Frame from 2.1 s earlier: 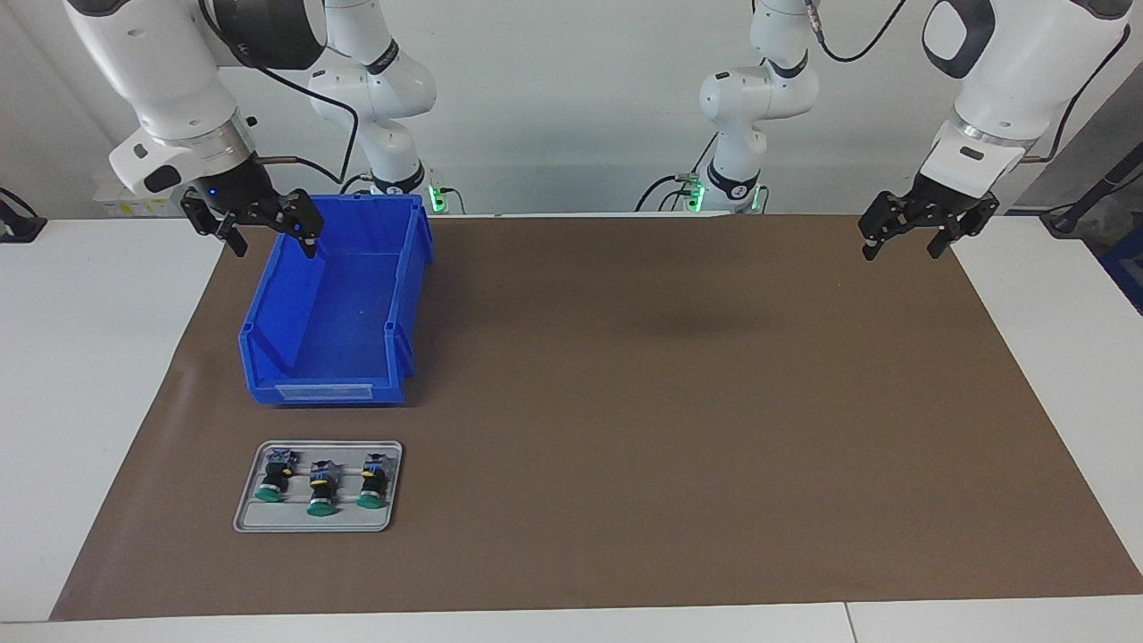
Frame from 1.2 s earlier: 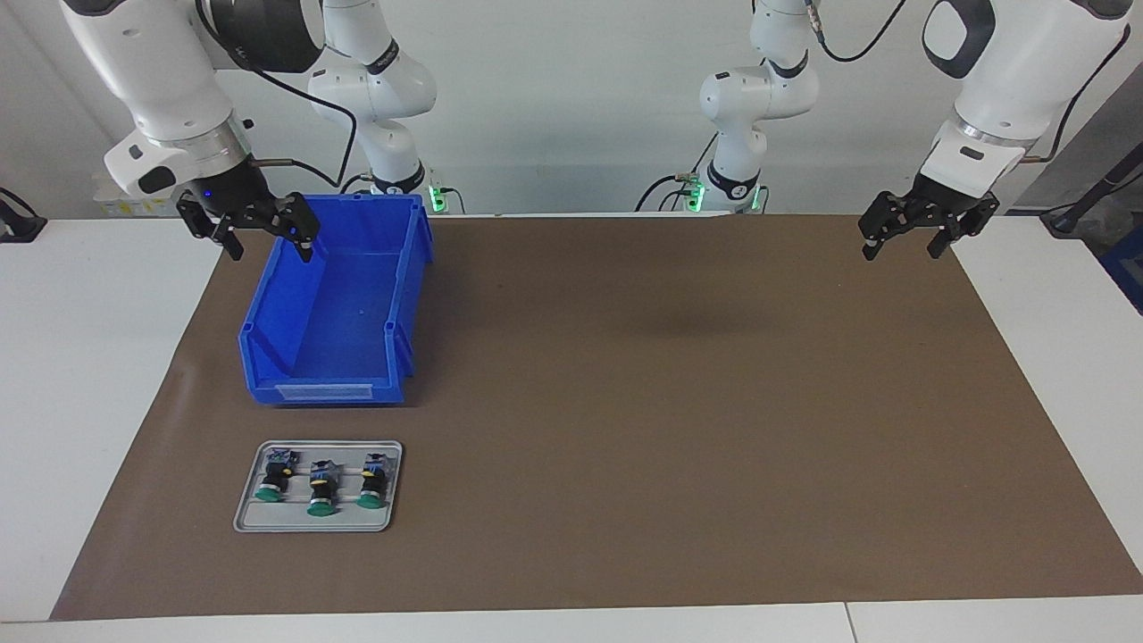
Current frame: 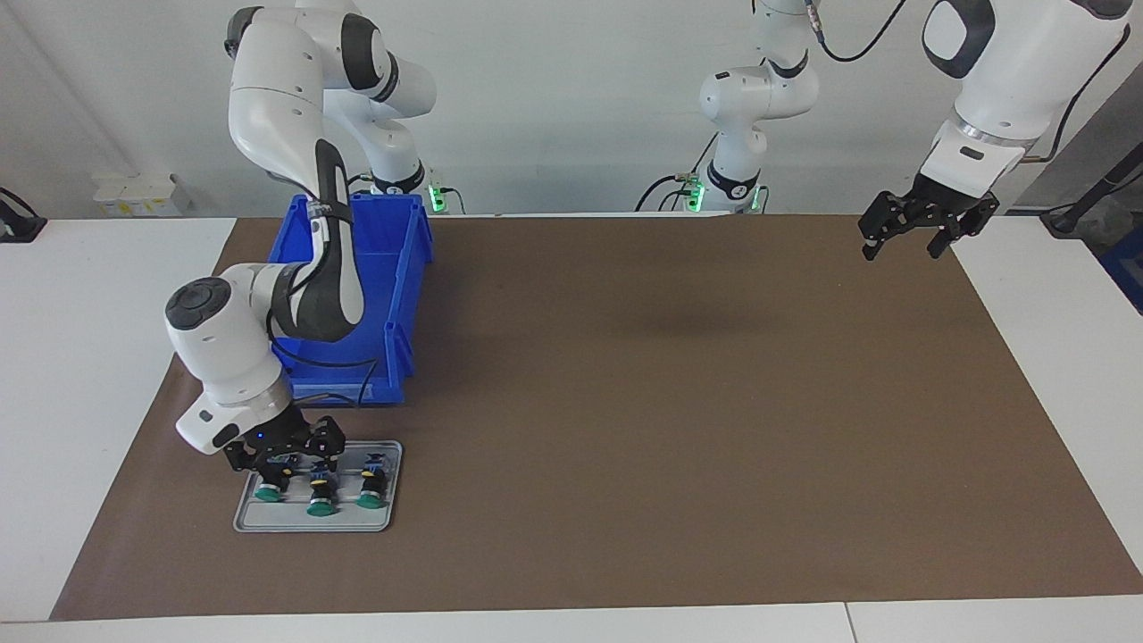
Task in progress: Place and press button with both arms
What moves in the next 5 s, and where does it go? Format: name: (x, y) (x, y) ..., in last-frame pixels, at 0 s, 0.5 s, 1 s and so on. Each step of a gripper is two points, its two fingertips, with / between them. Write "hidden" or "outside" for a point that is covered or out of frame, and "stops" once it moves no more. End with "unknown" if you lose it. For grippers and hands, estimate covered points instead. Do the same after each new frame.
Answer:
green-capped push button: (323, 488) (323, 488) (322, 488) (318, 492) (319, 473) (417, 431) (539, 385) (610, 363) (621, 368) stops
robot's left gripper: (873, 254)/(934, 251) (873, 254)/(934, 251) (873, 254)/(934, 251) (873, 254)/(934, 251) (873, 254)/(934, 251) (873, 254)/(934, 251) (869, 254)/(930, 251) (865, 254)/(926, 251) (857, 254)/(919, 253) (844, 283)/(907, 284) (750, 295)/(812, 311)
robot's right gripper: (270, 477)/(329, 468) (287, 484)/(337, 474) (299, 486)/(340, 477) (308, 488)/(328, 484) (309, 469)/(328, 472) (429, 417)/(440, 431) (560, 366)/(565, 381) (624, 359)/(627, 372) (626, 360)/(629, 373) (616, 345)/(628, 380) (500, 318)/(524, 355)

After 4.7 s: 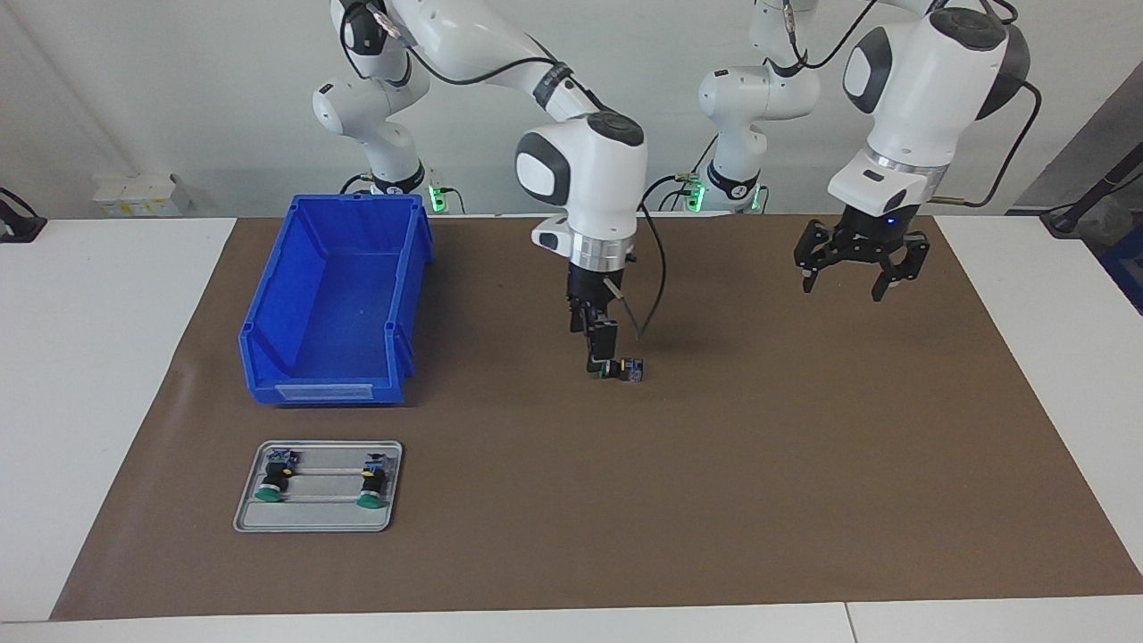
robot's left gripper: (808, 288)/(873, 296) (708, 299)/(763, 323) (640, 305)/(675, 338) (616, 309)/(640, 344) (594, 330)/(613, 364) (592, 337)/(611, 372) (589, 345)/(607, 379) (590, 347)/(606, 382) (592, 347)/(606, 382) (594, 351)/(604, 378) (595, 357)/(602, 374)
robot's right gripper: (577, 334)/(593, 370) (430, 309)/(461, 344) (296, 275)/(345, 299) (251, 246)/(311, 258) (256, 244)/(320, 251) (236, 244)/(299, 252) (228, 246)/(290, 253) (233, 241)/(296, 248) stops

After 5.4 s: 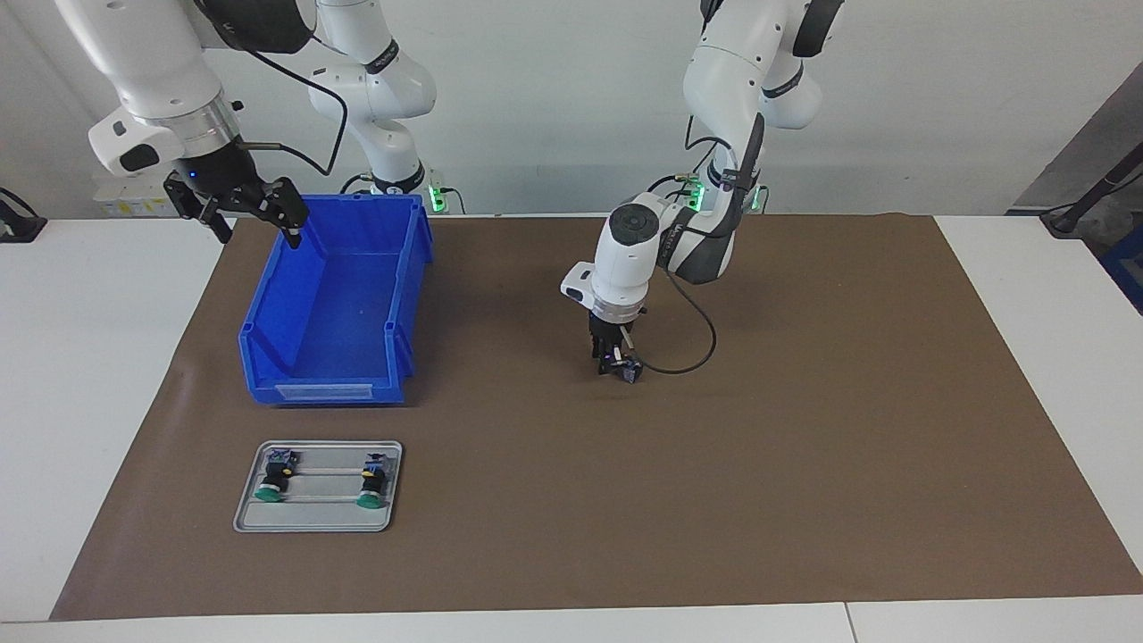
robot's left gripper: (596, 358)/(602, 373) (593, 348)/(605, 380) (598, 342)/(608, 381) (600, 343)/(608, 382) (612, 354)/(623, 393) (626, 362)/(641, 402) (618, 360)/(628, 400) (609, 356)/(610, 395) stops

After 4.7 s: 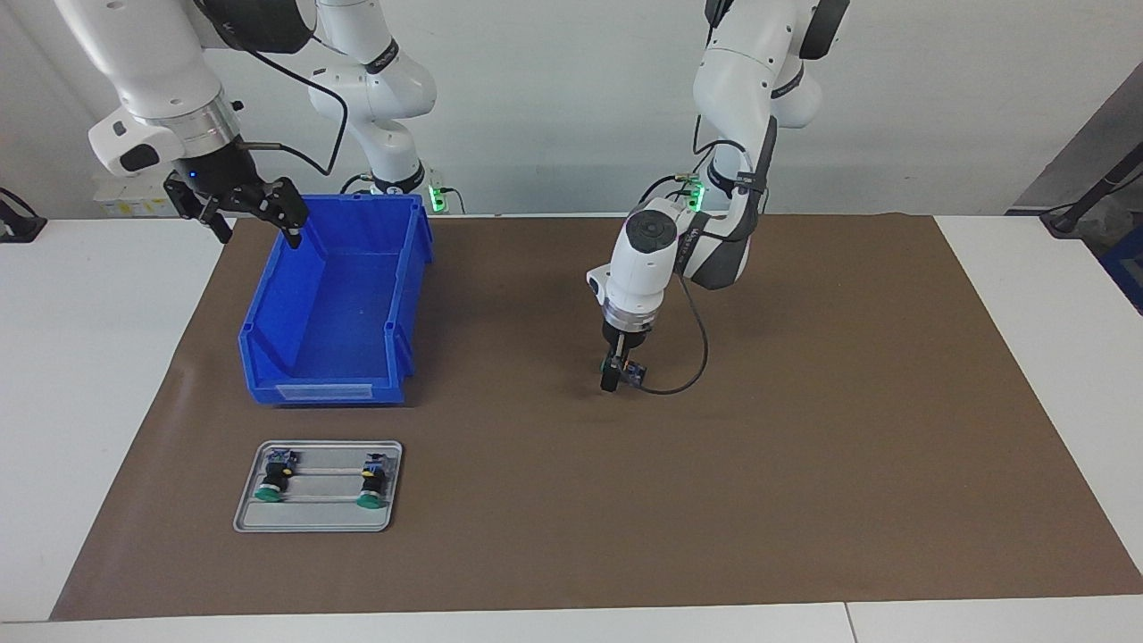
robot's left gripper: (617, 353)/(607, 390) (615, 352)/(604, 389) (610, 356)/(600, 386) (613, 360)/(602, 386) (615, 361)/(603, 386) (613, 365)/(605, 383) (614, 369)/(607, 382) (614, 369)/(607, 382) (615, 369)/(610, 383) (619, 366)/(618, 380) (623, 358)/(626, 372)

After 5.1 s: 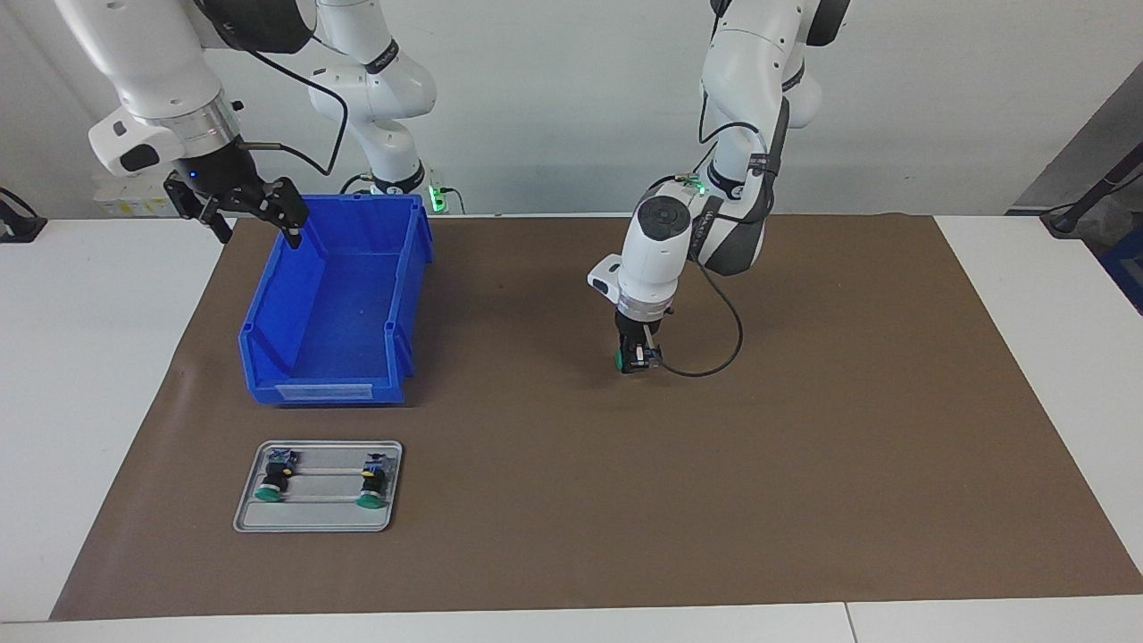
green-capped push button: (636, 357) (638, 354) (640, 350) (642, 348) (592, 328) (580, 340) (592, 347) (625, 343) (669, 340) stops
robot's left gripper: (623, 356)/(627, 371) (622, 352)/(631, 366) (624, 352)/(634, 365) (638, 355)/(649, 369) (575, 328)/(583, 341) (561, 346)/(569, 358) (575, 353)/(584, 365) (610, 339)/(618, 354) (657, 334)/(665, 350) (657, 334)/(664, 351) (650, 329)/(657, 344)

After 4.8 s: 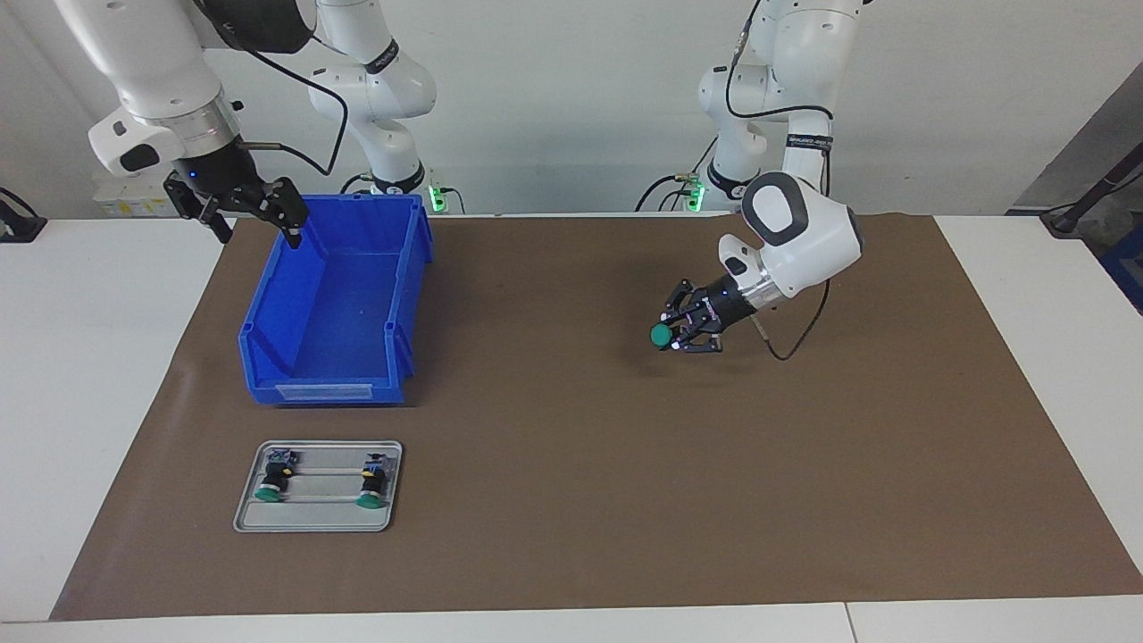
green-capped push button: (675, 338) (664, 328) (645, 303) (641, 293) (635, 287) (620, 286) (618, 293) stops
robot's left gripper: (655, 333)/(662, 349) (642, 323)/(648, 338) (628, 299)/(632, 314) (627, 287)/(630, 300) (620, 280)/(623, 293) (607, 279)/(611, 292) (604, 288)/(608, 301) stops

